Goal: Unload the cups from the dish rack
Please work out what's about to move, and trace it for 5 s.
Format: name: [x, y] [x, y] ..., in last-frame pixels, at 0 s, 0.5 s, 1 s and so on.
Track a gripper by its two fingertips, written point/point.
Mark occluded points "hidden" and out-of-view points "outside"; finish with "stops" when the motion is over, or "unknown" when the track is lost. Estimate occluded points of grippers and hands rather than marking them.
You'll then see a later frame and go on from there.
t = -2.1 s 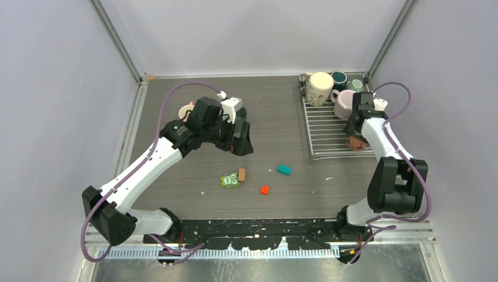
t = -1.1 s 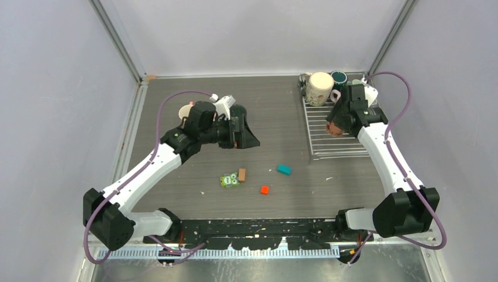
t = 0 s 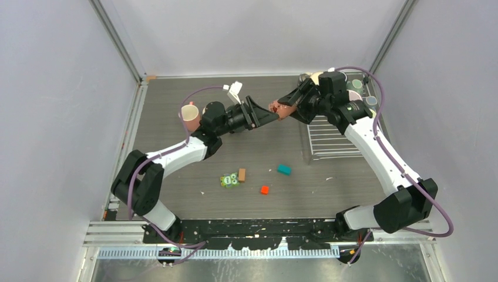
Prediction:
small terracotta cup: [282, 108] [278, 109] [276, 110] [272, 113] [235, 125] [197, 137] [187, 139] stops
robot's left gripper: [272, 117]/[278, 115] [275, 111]/[278, 109] [276, 108]/[276, 107] [273, 114]/[274, 114] [248, 122]/[250, 121] [203, 137]/[206, 136] [196, 138]/[198, 138] [193, 139]/[195, 138] [192, 138]/[196, 137] [186, 131]/[201, 128] [197, 128]/[219, 126]
robot's right gripper: [280, 102]/[290, 113] [273, 99]/[281, 111] [271, 98]/[277, 111] [272, 100]/[283, 119] [283, 106]/[298, 122] [289, 111]/[306, 125] [289, 113]/[307, 126] [289, 115]/[307, 127] [288, 116]/[306, 129] [289, 117]/[307, 130] [293, 115]/[312, 127]

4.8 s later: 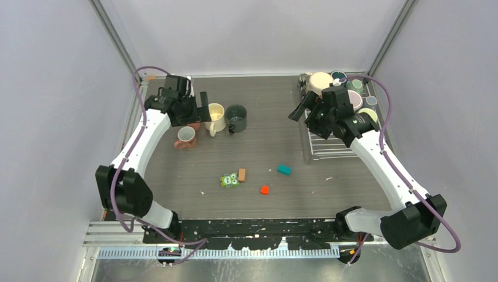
light green mug: [364, 123] hidden [364, 123] [364, 123] [364, 123] [362, 125] [358, 129] stops
robot's left gripper: [188, 124]/[211, 120] [212, 136]/[234, 138] [223, 145]/[243, 149] [223, 145]/[243, 150] [223, 146]/[243, 150] [224, 146]/[243, 151] [225, 147]/[244, 152] stops
robot's right gripper: [291, 116]/[310, 129] [302, 110]/[322, 123] [349, 105]/[367, 122] [371, 100]/[386, 119] [368, 103]/[380, 121] [364, 109]/[375, 128] [362, 114]/[371, 134] [359, 114]/[367, 134] [361, 111]/[371, 131] [355, 116]/[369, 135] [348, 121]/[363, 138]

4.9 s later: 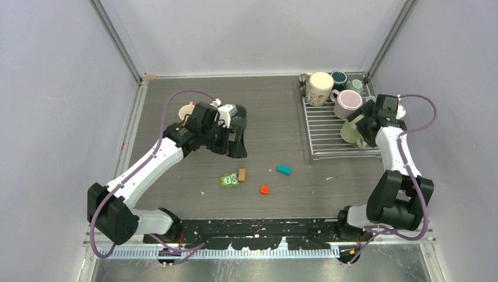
light green mug: [354, 130] [354, 130] [353, 130] [352, 129] [347, 129] [348, 128] [347, 129] [347, 128] [345, 120] [314, 112] [275, 108]
robot's left gripper: [227, 149]/[246, 155] [228, 149]/[247, 155] [229, 150]/[247, 156] [229, 150]/[247, 156] [229, 150]/[248, 156] [229, 151]/[248, 156] [229, 151]/[248, 157] [229, 152]/[248, 157] [235, 147]/[254, 150] [244, 134]/[261, 133] [242, 119]/[253, 112]
robot's right gripper: [350, 121]/[364, 139] [346, 121]/[362, 137] [354, 116]/[370, 132] [349, 115]/[363, 132] [341, 119]/[358, 134] [344, 115]/[363, 127] [340, 120]/[361, 130] [340, 121]/[359, 131] [343, 109]/[363, 121] [304, 101]/[323, 113] [271, 95]/[283, 110]

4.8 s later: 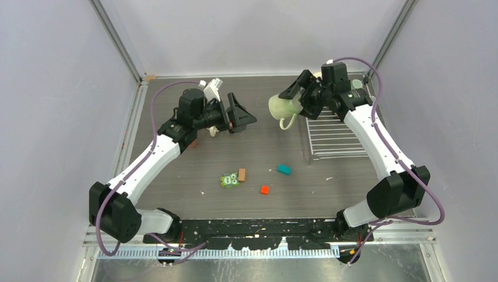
light green mug: [284, 108] [262, 107] [258, 103] [253, 103] [249, 104] [249, 109] [243, 119] [229, 132] [215, 145] [209, 150] [207, 148]
robot's left gripper: [241, 123]/[255, 119] [247, 111]/[253, 104] [243, 107]/[248, 101] [245, 103]/[247, 98] [248, 102]/[248, 99] [250, 104]/[251, 103] [248, 114]/[249, 113] [240, 109]/[240, 108] [224, 137]/[226, 137] [217, 153]/[219, 153] [215, 149]/[217, 149]
robot's right gripper: [281, 97]/[296, 111] [261, 95]/[270, 112] [258, 92]/[265, 109] [251, 92]/[256, 109] [247, 92]/[251, 109] [247, 94]/[252, 112] [249, 103]/[255, 119] [263, 96]/[263, 113] [273, 104]/[285, 118] [277, 110]/[293, 123] [277, 110]/[292, 123]

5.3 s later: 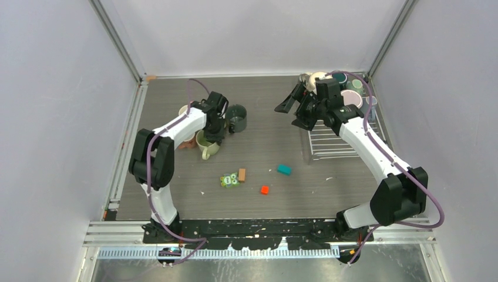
robot's left gripper: [217, 143]/[219, 144] [216, 140]/[221, 140] [210, 130]/[226, 131] [211, 134]/[233, 137] [217, 141]/[237, 145] [219, 141]/[238, 146] stops
robot's right gripper: [276, 110]/[292, 122] [275, 110]/[291, 122] [276, 108]/[293, 120] [293, 99]/[312, 111] [336, 86]/[353, 101] [347, 77]/[362, 92] [345, 76]/[360, 90] [363, 78]/[379, 93] [364, 91]/[381, 103] [365, 96]/[379, 106] [363, 99]/[378, 109]

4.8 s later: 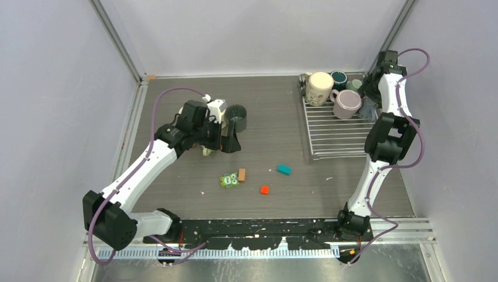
blue-grey mug: [368, 107] [368, 109] [367, 111] [366, 116] [357, 120] [336, 117] [303, 115] [284, 112] [275, 107] [275, 106] [265, 107]
robot's left gripper: [221, 143]/[240, 147] [221, 143]/[240, 148] [222, 143]/[241, 148] [223, 144]/[242, 148] [229, 144]/[247, 147] [247, 137]/[262, 134] [262, 129]/[275, 122] [269, 112]/[277, 106] [272, 104]/[274, 99] [273, 102]/[273, 101] [266, 104]/[267, 103]
robot's right gripper: [363, 98]/[378, 107] [363, 100]/[376, 109] [364, 102]/[376, 109] [363, 108]/[375, 116] [360, 113]/[372, 122] [335, 106]/[348, 116] [301, 106]/[313, 116] [282, 102]/[291, 112] [274, 95]/[280, 107] [272, 92]/[276, 109] [275, 93]/[281, 112]

